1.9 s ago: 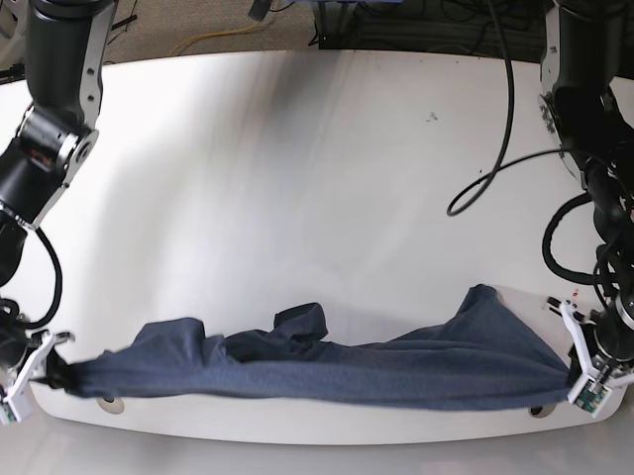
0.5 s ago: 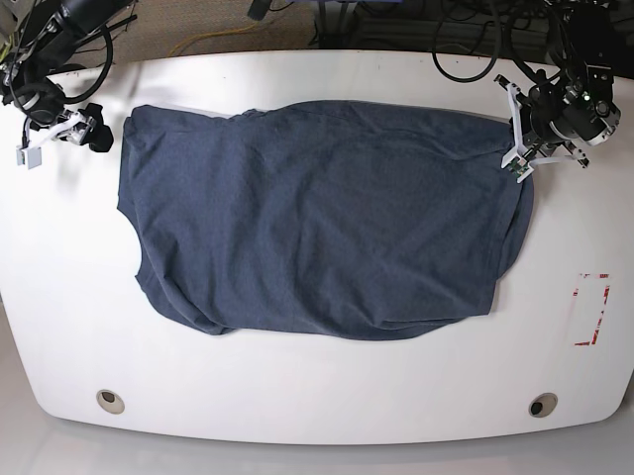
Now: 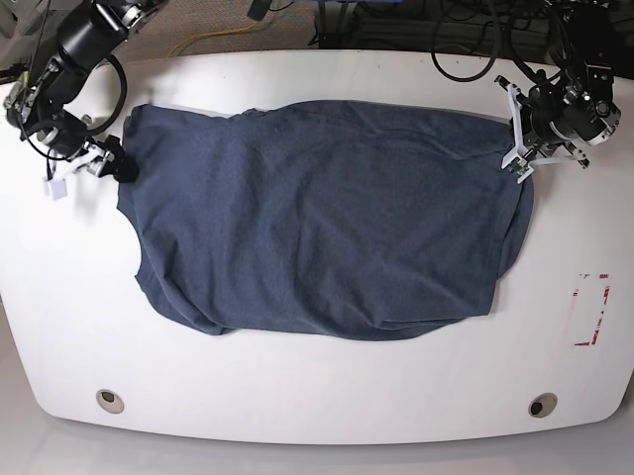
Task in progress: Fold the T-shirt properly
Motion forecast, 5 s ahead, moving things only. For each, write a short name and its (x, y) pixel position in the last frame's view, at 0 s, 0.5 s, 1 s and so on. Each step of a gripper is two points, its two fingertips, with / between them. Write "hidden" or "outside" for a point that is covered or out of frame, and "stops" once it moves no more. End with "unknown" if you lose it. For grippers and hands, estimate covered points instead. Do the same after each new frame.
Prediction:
dark blue T-shirt: (322, 216) (322, 216) (304, 214) (286, 238) (294, 323) (305, 411) (277, 336) (282, 265) (299, 237) (317, 213) (323, 206)
robot's left gripper: (514, 141)/(513, 140) (514, 142)/(513, 141) (508, 157)/(506, 155) (474, 229)/(473, 228) (499, 354)/(498, 353) outside (545, 410)/(543, 409) (513, 255)/(512, 254) (517, 161)/(516, 160) (524, 134)/(523, 133) (538, 122)/(537, 122)
robot's right gripper: (126, 176)/(108, 166) (149, 174)/(145, 171) (114, 175)/(114, 175) (92, 233)/(91, 233) (68, 352)/(67, 352) outside (58, 351)/(57, 351) (86, 225)/(86, 225) (113, 167)/(112, 167) (128, 148)/(127, 148) (133, 136)/(133, 136)

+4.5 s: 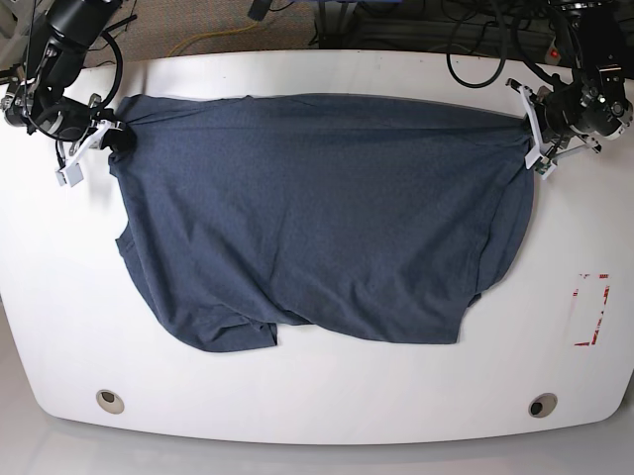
dark blue T-shirt: (317, 213) (323, 206) (328, 199) (332, 195) (332, 195) (332, 195) (332, 195) (332, 195) (330, 206) (326, 225) (323, 244)
robot's left gripper: (524, 134)/(523, 133) (538, 122)/(537, 122) (539, 124)/(526, 116) (554, 127)/(521, 106) (564, 149)/(531, 129) (540, 127)/(511, 110) (518, 117)/(507, 110) (511, 128)/(511, 127) (537, 117)/(536, 117) (543, 121)/(543, 121) (532, 230)/(531, 229)
robot's right gripper: (128, 148)/(127, 148) (133, 136)/(133, 136) (140, 142)/(139, 141) (141, 142)/(140, 142) (140, 142)/(140, 142) (142, 143)/(141, 143) (141, 143)/(141, 143) (141, 144)/(140, 144) (141, 144)/(140, 144) (141, 148)/(140, 148) (114, 242)/(113, 242)

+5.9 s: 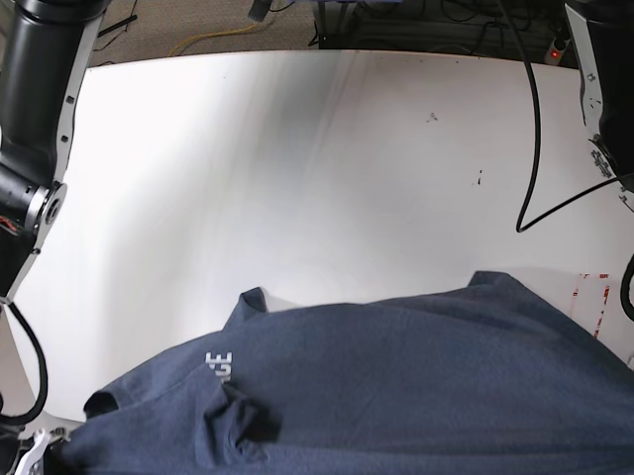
dark blue T-shirt: (362, 396) (342, 386) (312, 282) (305, 226) (315, 205) (329, 222) (330, 222) (330, 221) (329, 219) (326, 208) (323, 198)
robot's left gripper: outside outside (557, 294)/(556, 293) (533, 168)/(532, 167) (533, 127)/(532, 127) (556, 155)/(555, 154) (557, 156)/(556, 156) (556, 156)/(555, 155) (556, 156)/(555, 155) (542, 144)/(541, 143) (535, 152)/(534, 151)
robot's right gripper: outside (62, 453)/(60, 453) (98, 284)/(97, 284) (108, 185)/(107, 185) (124, 162)/(124, 162) (136, 224)/(136, 224) (138, 186)/(113, 181) (173, 147)/(152, 143) (171, 143)/(171, 143) (159, 103)/(159, 103) (157, 83)/(157, 84)

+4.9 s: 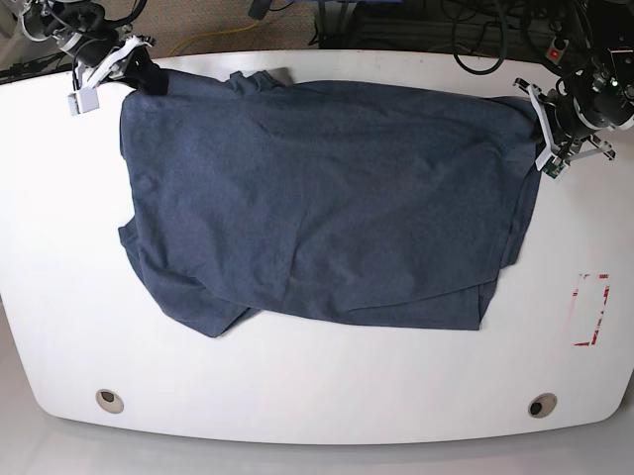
dark blue T-shirt: (324, 201) (321, 185) (322, 187) (323, 188) (323, 188) (323, 188) (324, 186) (331, 183) (342, 182) stops
robot's left gripper: (534, 146)/(533, 145) (539, 154)/(538, 153) (571, 193)/(570, 193) (543, 208)/(543, 208) (555, 268)/(520, 257) (517, 272)/(487, 272) (466, 270)/(449, 269) (484, 249)/(483, 248) (494, 237)/(493, 237) stops
robot's right gripper: (158, 89)/(157, 89) (159, 58)/(159, 58) (145, 106)/(144, 106) (145, 118)/(137, 118) (129, 145)/(106, 144) (125, 155)/(100, 153) (97, 217)/(68, 212) (129, 242)/(107, 231) (172, 262)/(151, 252) (172, 262)/(161, 256) (159, 257)/(158, 256)

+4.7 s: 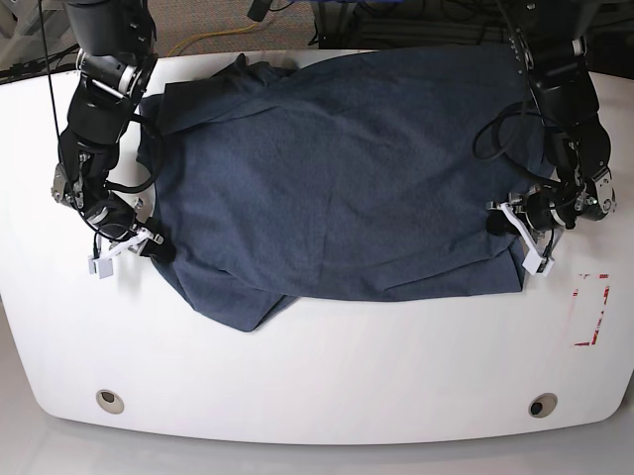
dark blue T-shirt: (347, 181) (346, 180) (337, 233) (318, 377) (312, 367) (314, 264) (319, 223) (324, 197) (331, 194) (336, 192) (343, 190)
robot's left gripper: (494, 237)/(493, 237) (494, 238)/(493, 238) (513, 304)/(512, 303) (578, 426)/(576, 425) (568, 389)/(566, 388) (530, 259)/(529, 258) (528, 190)/(518, 183) (563, 183)/(534, 165) (588, 215)/(557, 200) (586, 211)/(556, 194) (590, 199)/(560, 179)
robot's right gripper: (168, 261)/(158, 256) (160, 255)/(159, 254) (115, 333)/(113, 333) outside (54, 425)/(52, 425) (102, 238)/(101, 238) (118, 153)/(111, 152) (124, 147)/(102, 144) (123, 224)/(96, 223) (176, 247)/(152, 244) (213, 254)/(192, 251)

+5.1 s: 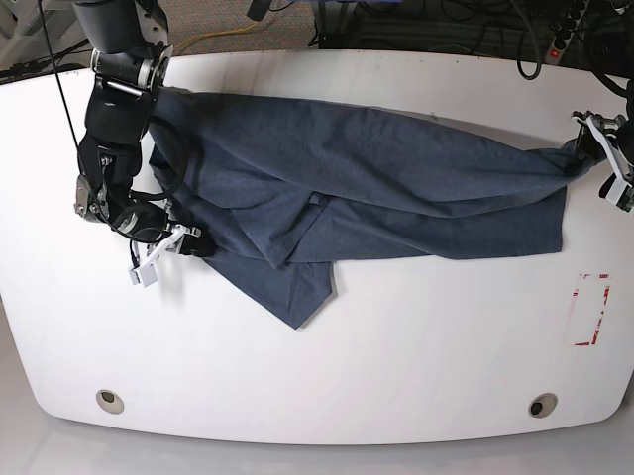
dark blue T-shirt: (345, 189) (340, 189) (336, 188) (335, 188) (335, 188) (334, 188) (333, 188) (338, 194) (353, 258) (359, 360) (357, 414)
robot's left gripper: (597, 201)/(567, 181) (605, 196)/(575, 176) (604, 184)/(570, 163) (619, 220)/(584, 212) (589, 241)/(559, 243) (549, 241)/(523, 247) (519, 243)/(512, 243) (526, 244)/(525, 244) (552, 302)/(551, 302) (617, 424)/(615, 424) (629, 473)/(627, 473)
robot's right gripper: (210, 255)/(196, 252) (194, 251)/(192, 251) (188, 251)/(187, 251) (188, 250)/(186, 250) (188, 250)/(186, 250) (188, 250)/(186, 250) (187, 250)/(185, 250) (185, 255)/(183, 254) (161, 324)/(160, 325) outside outside

